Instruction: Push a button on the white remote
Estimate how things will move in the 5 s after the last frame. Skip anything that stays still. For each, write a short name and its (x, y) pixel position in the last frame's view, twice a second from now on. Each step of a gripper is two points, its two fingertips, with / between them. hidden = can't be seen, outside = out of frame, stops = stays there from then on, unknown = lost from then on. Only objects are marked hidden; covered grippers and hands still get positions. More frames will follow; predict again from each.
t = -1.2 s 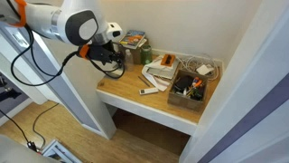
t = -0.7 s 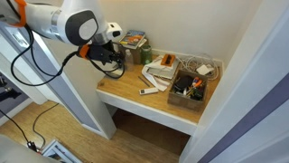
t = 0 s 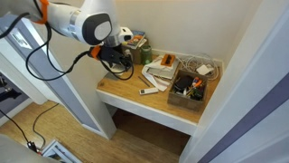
gripper: (127, 70)/(113, 67) (135, 79)/(125, 75) (141, 85)/(137, 83) (145, 87)/(145, 87) (145, 87)/(145, 87) (146, 91)/(146, 91) (147, 91)/(147, 91) stops

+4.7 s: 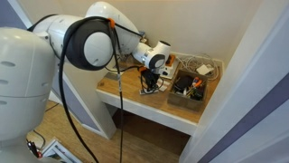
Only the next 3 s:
gripper: (149, 91)/(149, 91) (149, 91)/(149, 91) (154, 80)/(154, 80) (150, 70)/(148, 68) (150, 67)/(140, 64) (151, 67)/(138, 65) (151, 68)/(138, 65)

